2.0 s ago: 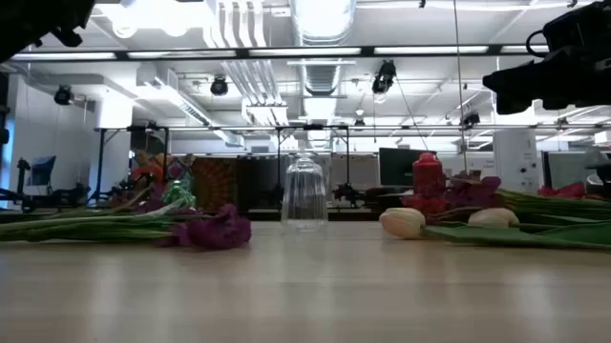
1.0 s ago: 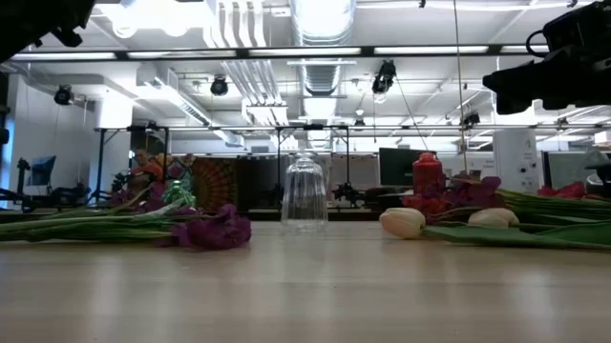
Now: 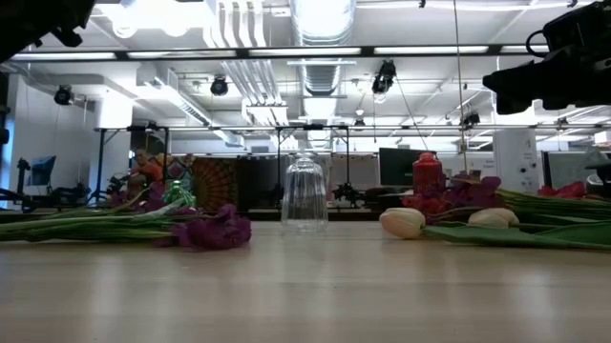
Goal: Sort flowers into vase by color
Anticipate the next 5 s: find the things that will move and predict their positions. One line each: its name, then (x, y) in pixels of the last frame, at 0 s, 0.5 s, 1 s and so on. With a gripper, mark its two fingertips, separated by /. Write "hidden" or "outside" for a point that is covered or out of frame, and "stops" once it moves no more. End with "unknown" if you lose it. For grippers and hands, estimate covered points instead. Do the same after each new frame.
robot's left gripper: outside outside (143, 6)/outside (144, 7)/outside (165, 46)/(158, 20) (174, 50)/(168, 26) (176, 56)/(170, 30) (188, 59)/(183, 40) (189, 55)/(186, 37) (189, 60)/(188, 39) (189, 60)/(188, 39)
robot's right gripper: (490, 91)/(484, 93) (490, 91)/(484, 93) (488, 74)/(482, 80) (479, 75)/(475, 82) (468, 57)/(466, 64) (452, 86)/(453, 91) (469, 89)/(470, 94) (524, 115)/(524, 119) (539, 120)/(533, 124) (548, 166)/(537, 168) (549, 193)/(539, 191)

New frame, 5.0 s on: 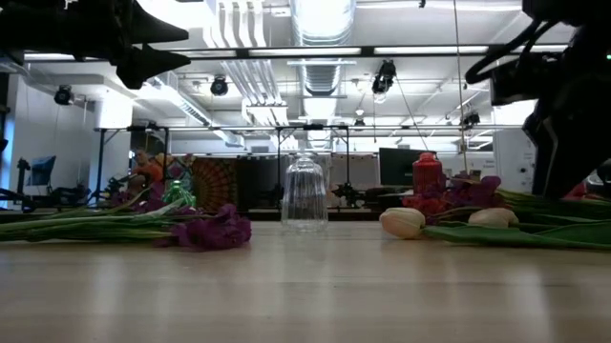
purple flower bunch: (511, 200) (509, 202) (506, 203) (496, 173) (461, 119) (435, 67) (431, 27) (416, 7) (395, 5) (383, 13) (386, 18)
robot's left gripper: (189, 60)/(188, 39) (191, 63)/(190, 43) (194, 71)/(194, 51) (195, 69)/(195, 49) (195, 70)/(195, 48) (196, 51)/(194, 22) (192, 22)/outside (191, 22)/outside (190, 19)/outside (191, 24)/(192, 2) (191, 26)/(192, 4)
robot's right gripper: (549, 193)/(539, 191) (541, 209)/(535, 207) (540, 206)/(540, 206) (528, 167)/(528, 167) (473, 113)/(473, 114) (436, 59)/(436, 59) (432, 4)/(432, 4) outside outside (389, 24)/(390, 24) (394, 34)/(394, 34)

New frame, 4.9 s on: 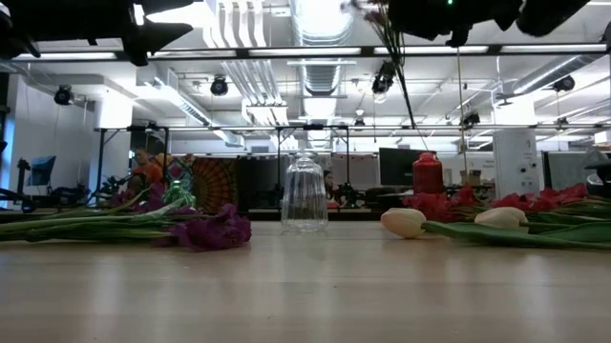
purple flower bunch: (385, 17) (393, 21) (401, 25) (406, 30) (410, 35) (414, 39) (419, 44) (423, 48) (423, 49) (421, 60) (415, 84)
robot's right gripper: (395, 28)/(396, 28) (402, 26)/(402, 26) (406, 29)/(406, 30) (409, 35)/(410, 35) (416, 38)/(416, 39) (429, 40)/(429, 40) (430, 46)/(431, 46) (430, 47)/(430, 47) (429, 48)/(430, 48) (427, 49)/(430, 52) (425, 48)/(432, 53)

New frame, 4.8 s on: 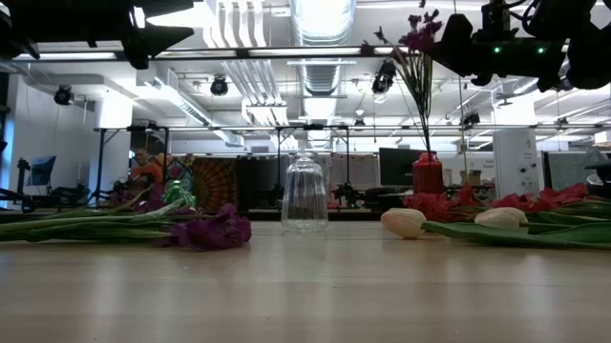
purple flower bunch: (417, 76) (412, 95) (410, 102) stops
robot's left gripper: (193, 30)/(193, 8) (193, 32)/(194, 10) (193, 34)/(194, 12) (195, 37)/(196, 15) (198, 38)/(199, 16) (201, 35)/(201, 12) (201, 34)/(201, 11) (201, 35)/(201, 12) (219, 46)/(217, 19) (151, 131)/(160, 113) (131, 193)/(147, 192)
robot's right gripper: (426, 49)/(431, 53) (425, 50)/(433, 57) (421, 46)/(430, 53) (405, 24)/(411, 32) outside/(408, 6) outside outside outside/(417, 1) (461, 7)/(455, 30) (460, 10)/(450, 31) (458, 10)/(448, 31)

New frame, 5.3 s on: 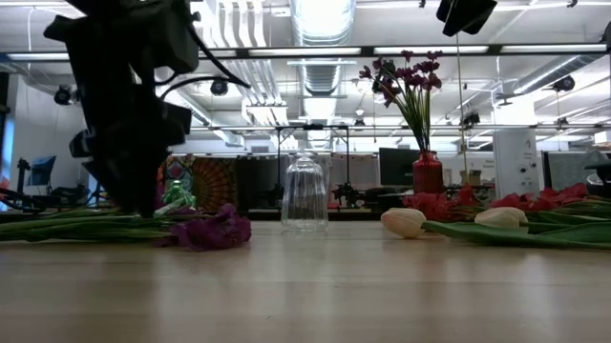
cream tulip with green stem: (138, 220) (138, 220) (138, 220) (142, 211) (158, 146) (198, 53) (235, 17) (225, 36) (199, 59) (200, 73) (195, 81)
robot's left gripper: (131, 212)/(147, 216) (132, 225)/(145, 230) (136, 225)/(141, 228) (136, 223)/(137, 223) (159, 159)/(159, 159) (227, 2)/(227, 2) outside (229, 23)/(229, 23) (202, 60)/(202, 60) (204, 72)/(204, 72) (200, 78)/(200, 78)
robot's right gripper: (458, 10)/(448, 31) (457, 9)/(447, 30) (457, 9)/(446, 30) (457, 9)/(446, 30) (457, 9)/(446, 30) outside/(430, 17) outside/(421, 9) outside/(418, 6) outside/(415, 3) outside/(414, 4) outside/(418, 16)

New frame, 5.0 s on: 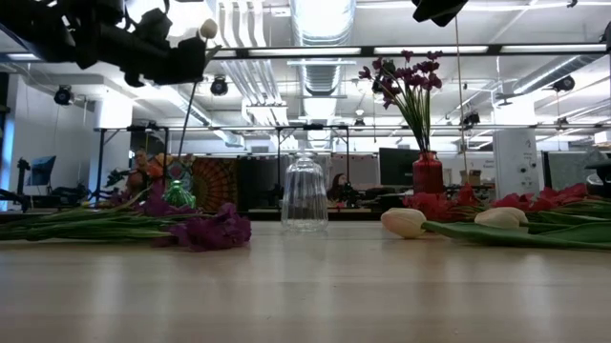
cream tulip with green stem: (195, 81) (194, 86) (192, 87) (190, 89) (190, 90) (190, 93) (190, 115) (195, 149) (199, 142) stops
robot's left gripper: (200, 78)/(200, 78) (199, 82)/(199, 82) (196, 85)/(196, 85) (195, 86)/(196, 86) (194, 86)/(197, 86) (194, 88)/(197, 88) (192, 90)/(199, 89) (186, 97)/(198, 97) (186, 78)/(196, 74) (190, 60)/(194, 55) (156, 101)/(144, 87)

